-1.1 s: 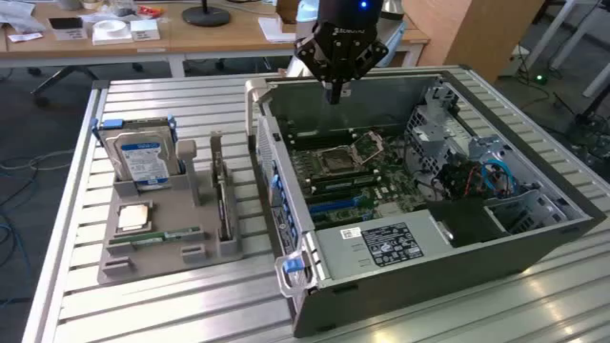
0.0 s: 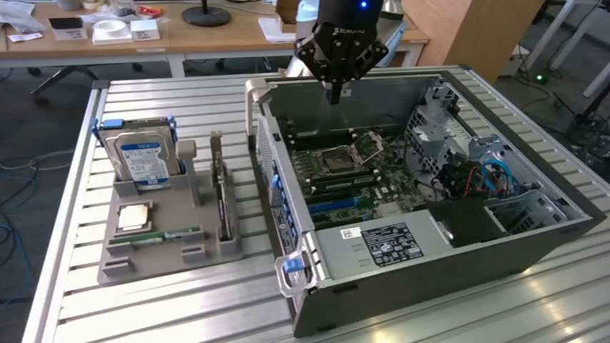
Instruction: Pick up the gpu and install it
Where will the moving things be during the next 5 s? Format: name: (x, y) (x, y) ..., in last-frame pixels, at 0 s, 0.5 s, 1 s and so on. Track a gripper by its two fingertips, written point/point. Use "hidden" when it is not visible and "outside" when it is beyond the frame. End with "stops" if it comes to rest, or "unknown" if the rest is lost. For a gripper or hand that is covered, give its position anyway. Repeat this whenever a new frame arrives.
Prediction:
gripper: (331, 100)/(331, 100) (329, 100)/(329, 100) (322, 101)/(322, 101) (311, 102)/(311, 102) (297, 103)/(297, 103) (283, 104)/(282, 104) (267, 106)/(267, 106) (252, 107)/(252, 107) (237, 109)/(236, 109) (222, 110)/(222, 110) (214, 111)/(213, 111)

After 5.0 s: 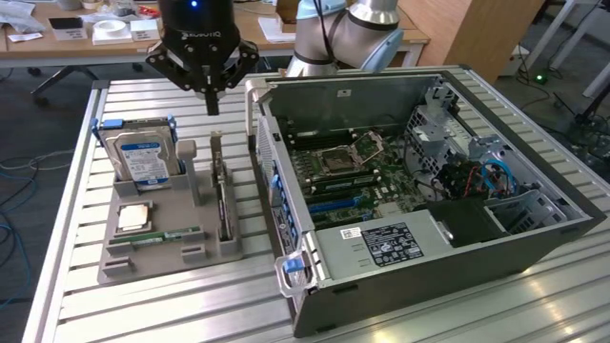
gripper: (214, 111)/(213, 111) (212, 111)/(212, 111) (212, 111)/(211, 111) (209, 112)/(208, 112) (208, 112)/(208, 112) (208, 112)/(208, 112) (209, 114)/(209, 114) (209, 118)/(209, 118) (210, 122)/(210, 122) (210, 126)/(210, 126) (211, 131)/(211, 131)

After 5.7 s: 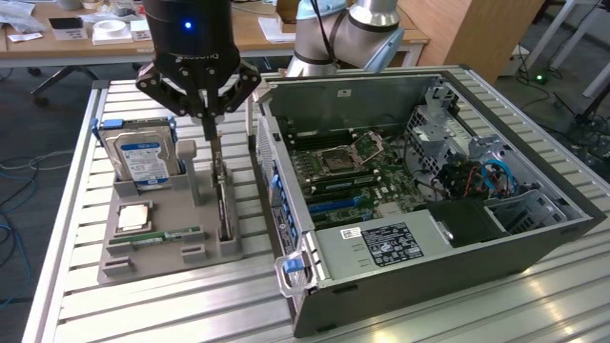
gripper: (212, 136)/(212, 136) (208, 137)/(208, 137) (207, 138)/(206, 138) (207, 138)/(206, 138) (207, 138)/(206, 138) (207, 138)/(206, 138) (215, 137)/(198, 138) (222, 136)/(191, 138) (224, 137)/(189, 140) (225, 142)/(190, 145) (225, 147)/(191, 150)

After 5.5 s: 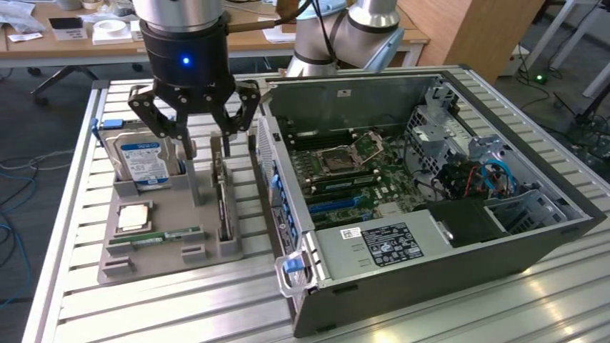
gripper: (226, 152)/(192, 155) (226, 156)/(193, 159) (227, 161)/(195, 163) (227, 165)/(196, 167) (228, 168)/(197, 171) (229, 172)/(198, 175) (231, 175)/(201, 178) (233, 178)/(204, 181) stops

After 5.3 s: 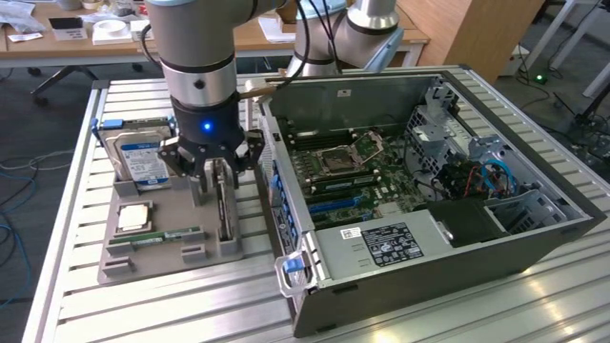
gripper: (235, 183)/(207, 186) (235, 185)/(207, 188) (235, 187)/(208, 190) (234, 189)/(207, 191) (234, 192)/(207, 194) (234, 193)/(207, 196) (234, 193)/(208, 196) stops

